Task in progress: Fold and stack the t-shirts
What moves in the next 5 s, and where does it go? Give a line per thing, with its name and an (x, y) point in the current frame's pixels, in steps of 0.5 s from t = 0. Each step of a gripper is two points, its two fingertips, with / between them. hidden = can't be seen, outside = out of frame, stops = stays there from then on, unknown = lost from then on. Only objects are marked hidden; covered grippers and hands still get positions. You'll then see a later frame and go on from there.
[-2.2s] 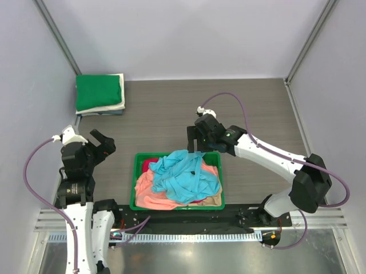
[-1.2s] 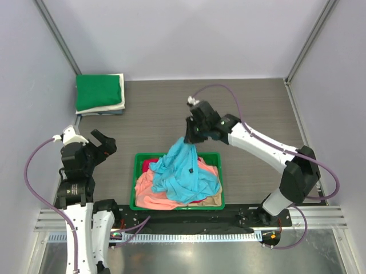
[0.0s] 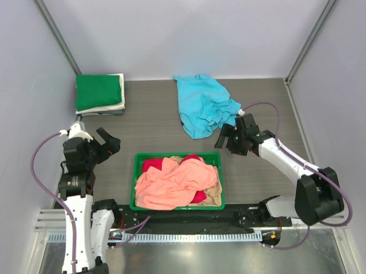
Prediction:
turquoise t-shirt: (205, 105) (205, 105) (205, 106) (205, 106) (205, 106) (205, 106) (205, 106) (198, 108) (185, 111) stops
green plastic bin of clothes: (177, 181) (169, 181) (130, 177) (91, 180) (85, 181) stops
robot's left gripper: (102, 150)/(119, 139) (102, 150)/(119, 140) (102, 150)/(119, 139) (100, 150)/(117, 139) (100, 150)/(117, 139) (101, 150)/(118, 140) (101, 150)/(118, 140) (102, 150)/(119, 140) (101, 150)/(118, 140) (115, 149)/(131, 139) (128, 146)/(144, 137)
robot's right gripper: (215, 147)/(231, 152) (211, 177)/(213, 178) (167, 170)/(169, 170) (129, 175)/(131, 175) (142, 160)/(152, 162) (197, 122)/(210, 125) (196, 132)/(208, 134) (187, 134)/(187, 134) (146, 131)/(157, 132) (192, 146)/(201, 147) (182, 149)/(190, 150)

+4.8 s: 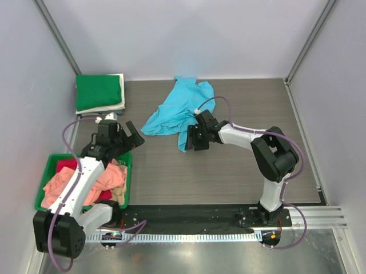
turquoise t-shirt: (182, 111) (183, 111) (185, 112) (189, 114) (189, 114) (189, 115) (188, 120) stops
robot's left gripper: (127, 149)/(143, 140) (129, 144)/(145, 135) (150, 130)/(166, 123) (177, 130)/(184, 128) (177, 132)/(189, 130) (179, 127)/(179, 127) (148, 158)/(164, 156) (154, 148)/(164, 146) (158, 148)/(164, 147) (157, 151)/(163, 150) (160, 151)/(162, 150)
robot's right gripper: (186, 149)/(194, 150) (183, 150)/(184, 150) (205, 152)/(205, 152) (213, 155)/(213, 155) (213, 155)/(213, 155) (216, 153)/(216, 153) (230, 156)/(230, 156) stops

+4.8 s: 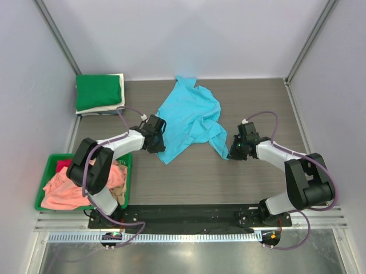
turquoise t-shirt: (188, 120) (188, 120) (188, 120) (188, 120) (188, 120) (188, 120) (188, 117) (184, 122) (179, 130) stops
robot's left gripper: (159, 151)/(163, 150) (158, 147)/(161, 147) (158, 149)/(163, 148) (156, 151)/(161, 150) (159, 152)/(162, 151) (161, 150)/(162, 150) (161, 144)/(161, 144) (139, 102)/(139, 102) (136, 119)/(136, 119) (136, 127)/(136, 127) (135, 132)/(135, 132)
robot's right gripper: (228, 157)/(228, 157) (228, 157)/(228, 157) (228, 157)/(228, 157) (228, 157)/(228, 157) (228, 157)/(228, 157) (228, 156)/(228, 156) (230, 157)/(230, 157) (252, 118)/(252, 118) (222, 159)/(233, 163) (214, 166)/(226, 169) (210, 162)/(213, 163)

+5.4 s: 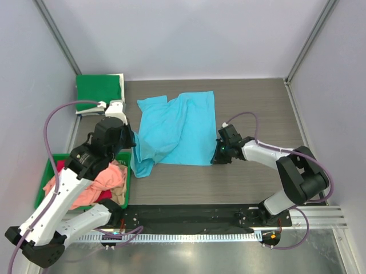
turquoise t-shirt: (177, 132) (176, 131) (174, 129) (187, 122) (202, 114) stops
robot's left gripper: (133, 133)/(133, 133) (113, 113)/(113, 113) (65, 72)/(65, 72) (135, 38)/(135, 38) (144, 100)/(161, 98) (155, 133)/(174, 131) (154, 171)/(171, 167) (172, 169)/(180, 166) (176, 168)/(176, 168) (170, 167)/(170, 167) (170, 165)/(170, 165)
robot's right gripper: (213, 162)/(213, 162) (244, 117)/(244, 117) (302, 90)/(302, 90) (269, 81)/(270, 81) (253, 96)/(271, 103) (243, 123)/(259, 132) (257, 125)/(269, 139) (254, 131)/(265, 145) (264, 136)/(272, 152) (269, 133)/(273, 144) (273, 132)/(275, 136)

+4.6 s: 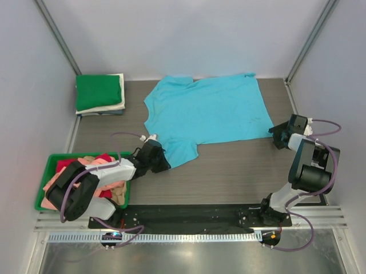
turquoise t-shirt: (203, 114) (203, 114) (203, 114) (203, 118) (202, 123) (203, 118) (203, 115) stops
robot's left gripper: (170, 166)/(170, 166) (170, 165)/(170, 165) (170, 166)/(170, 166) (163, 159)/(163, 159) (155, 154)/(156, 154) (157, 118)/(157, 118) (155, 105)/(155, 105) (157, 103)/(157, 102) (136, 123)/(154, 118) (130, 152)/(148, 143) (134, 153)/(149, 143)
robot's right gripper: (270, 132)/(275, 142) (273, 133)/(274, 135) (272, 136)/(272, 136) (274, 134)/(274, 134) (273, 139)/(273, 139) (270, 131)/(270, 131) (265, 125)/(265, 125) (265, 119)/(265, 119) (264, 116)/(270, 127) (262, 138)/(269, 149) (254, 143)/(262, 153)

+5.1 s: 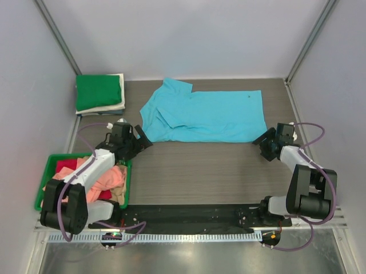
turquoise t-shirt: (202, 114) (202, 114) (202, 114) (203, 114) (203, 113) (207, 129) (207, 137) stops
robot's left gripper: (136, 154)/(151, 144) (140, 157)/(156, 147) (143, 148)/(157, 139) (146, 137)/(151, 132) (150, 130)/(150, 130) (149, 149)/(150, 149) (146, 158)/(153, 153) (151, 104)/(166, 101) (159, 97)/(170, 94) (167, 101)/(173, 99) (172, 101)/(173, 101)
robot's right gripper: (254, 143)/(261, 153) (253, 143)/(261, 152) (254, 136)/(261, 146) (260, 136)/(262, 140) (265, 133)/(265, 133) (270, 152)/(270, 152) (275, 146)/(281, 161) (264, 120)/(272, 133) (245, 120)/(256, 131) (248, 122)/(260, 133) (258, 109)/(268, 119)

